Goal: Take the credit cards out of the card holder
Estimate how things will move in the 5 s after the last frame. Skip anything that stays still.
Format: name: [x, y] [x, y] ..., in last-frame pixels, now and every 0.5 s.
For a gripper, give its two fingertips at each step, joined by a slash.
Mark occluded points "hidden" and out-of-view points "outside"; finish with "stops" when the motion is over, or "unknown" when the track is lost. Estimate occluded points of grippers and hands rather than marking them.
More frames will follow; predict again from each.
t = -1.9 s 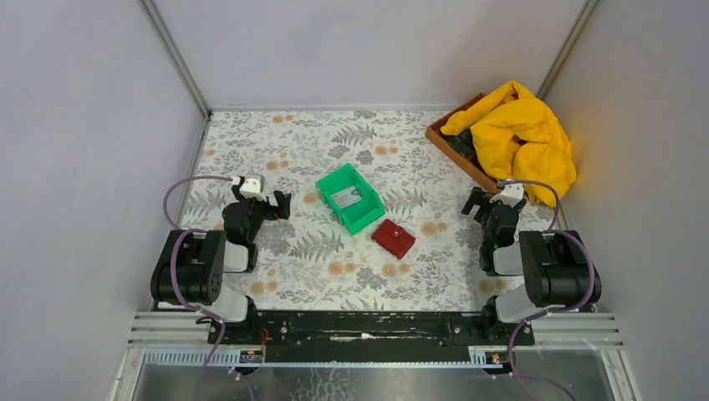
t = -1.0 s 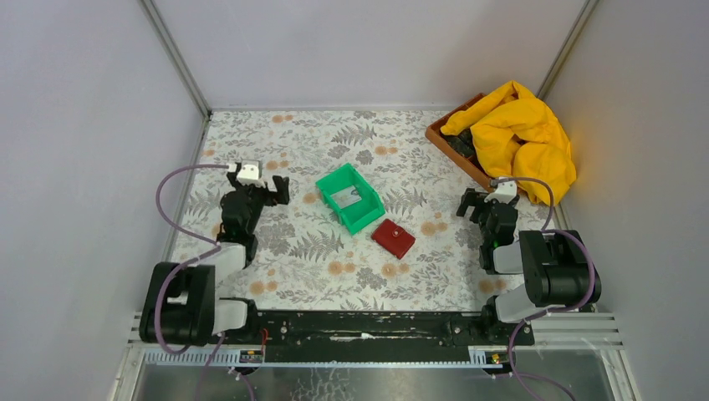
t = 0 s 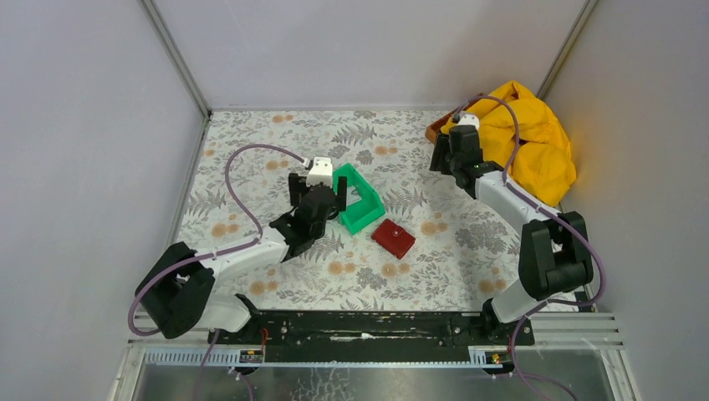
green plastic bin: [350, 198] [350, 198] [350, 198] [350, 198] [350, 198] [345, 196] [327, 189] stops
robot's left gripper: [307, 186]/[338, 188] [306, 194]/[337, 195] [313, 195]/[322, 194] [326, 197]/[342, 193] [331, 209]/[342, 207] [327, 204]/[328, 203] [310, 197]/[311, 197] [299, 199]/[317, 190] [328, 199]/[358, 199] [360, 203]/[368, 204] [378, 232]/[383, 233]
robot's right gripper: [433, 161]/[450, 162] [405, 169]/[426, 168] [394, 202]/[399, 201] [389, 203]/[399, 200] [389, 206]/[399, 204] [387, 207]/[398, 204] [386, 208]/[397, 206] [385, 209]/[400, 206] [387, 199]/[409, 193] [425, 208]/[425, 208] [416, 231]/[416, 231]

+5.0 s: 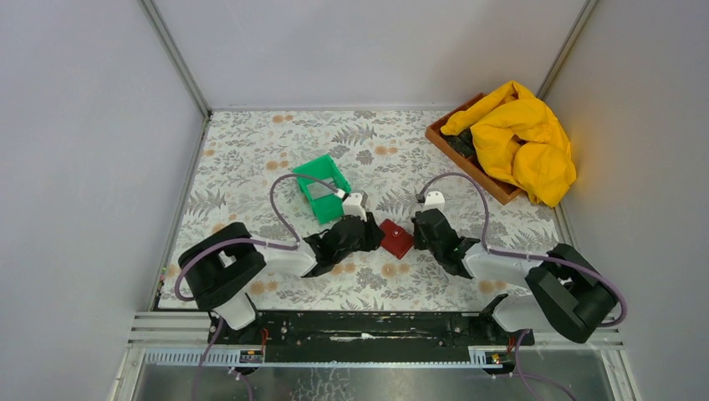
robot's left gripper: [377, 232]/[384, 233] [352, 218]/[370, 218] [351, 219]/[369, 218] [351, 218]/[370, 217] [344, 213]/[361, 211] [343, 215]/[360, 213] [346, 216]/[362, 215] [365, 223]/[372, 223] [380, 235]/[380, 235] [378, 240]/[378, 240] [380, 231]/[380, 231]
robot's right gripper: [416, 231]/[417, 231] [387, 240]/[406, 231] [393, 233]/[393, 233] [391, 231]/[401, 227] [385, 231]/[400, 225] [386, 232]/[396, 228] [389, 230]/[389, 230] [380, 229]/[380, 229] [383, 230]/[383, 230] [381, 226]/[381, 226] [387, 220]/[387, 220]

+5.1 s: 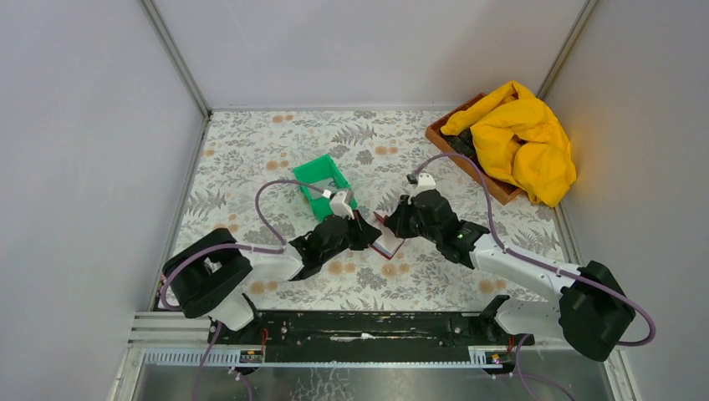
robot's left gripper: [380, 232]/[380, 231] [381, 233]/[384, 234] [385, 227]/[390, 227] [391, 219]/[397, 219] [398, 218]/[404, 219] [403, 219]/[409, 220] [405, 219]/[410, 220] stops
robot's right gripper: [388, 221]/[388, 221] [394, 224]/[394, 224] [398, 220]/[407, 222] [414, 214]/[416, 215] [419, 211]/[425, 212] [413, 219]/[422, 219] [416, 208]/[426, 208] [426, 207]/[429, 207] [432, 211]/[432, 211] [438, 224]/[438, 224] [434, 216]/[439, 217]

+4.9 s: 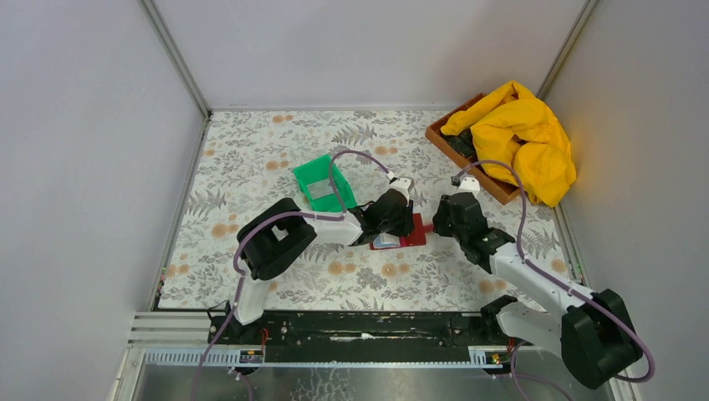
robot's left gripper: [406, 224]/[412, 226] [406, 224]/[412, 226] [394, 224]/[401, 226] [371, 231]/[379, 232] [372, 240]/[388, 239] [377, 238]/[394, 237] [390, 231]/[407, 230] [394, 228]/[411, 228] [407, 221]/[423, 220] [404, 225]/[420, 223] [401, 219]/[416, 214]
robot's right gripper: [434, 218]/[440, 219] [420, 222]/[420, 222] [411, 224]/[411, 224] [410, 223]/[410, 223] [410, 223]/[410, 223] [410, 223]/[410, 223] [410, 223]/[410, 223] [414, 225]/[414, 225] [425, 219]/[425, 219] [425, 217]/[425, 217] [419, 225]/[419, 225]

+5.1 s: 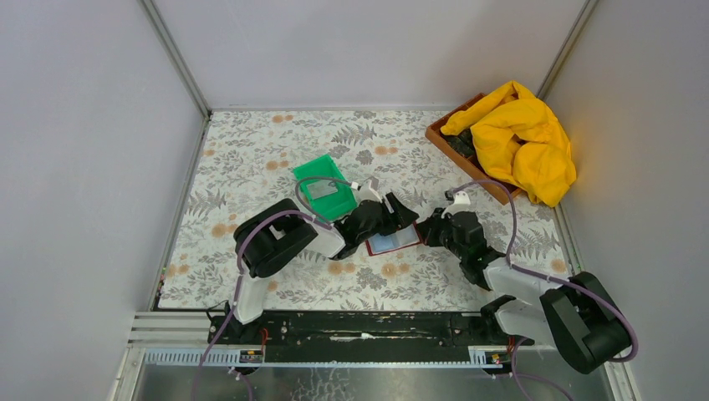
robot's left gripper: [401, 219]/[415, 213] [401, 218]/[416, 212] [389, 213]/[407, 209] [366, 239]/[386, 232] [366, 242]/[386, 235] [368, 243]/[388, 237] [370, 242]/[390, 235] [369, 239]/[391, 233] [372, 239]/[394, 233] [374, 241]/[396, 234] [380, 239]/[403, 233]

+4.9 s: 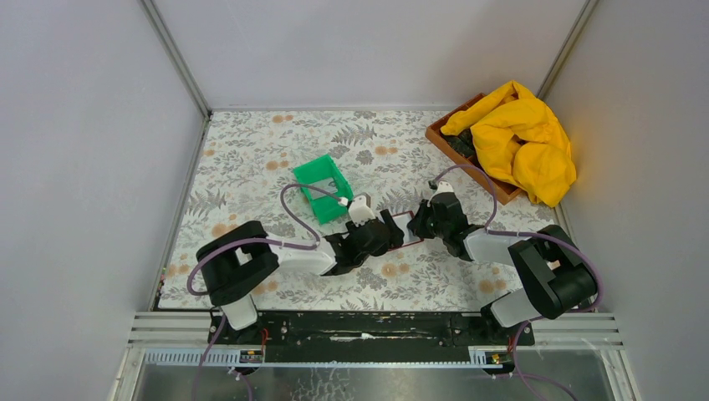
red card holder: [394, 234] [399, 231] [402, 229] [407, 227] [407, 227] [407, 227] [407, 227] [409, 226] [413, 225] stops
robot's left gripper: [379, 240]/[402, 233] [386, 236]/[408, 229] [389, 232]/[412, 226] [401, 224]/[424, 218] [393, 232]/[416, 227] [388, 236]/[410, 230] [391, 236]/[413, 229] [397, 227]/[419, 221] [399, 223]/[422, 217] [410, 211]/[433, 205] [414, 213]/[437, 207]
robot's right gripper: [409, 225]/[409, 225] [408, 225]/[408, 225] [409, 225]/[409, 225] [422, 222]/[422, 222] [421, 229]/[421, 229] [418, 228]/[418, 228] [417, 229]/[417, 229] [416, 229]/[416, 229] [418, 224]/[418, 224] [442, 218]/[442, 218] [439, 220]/[439, 220]

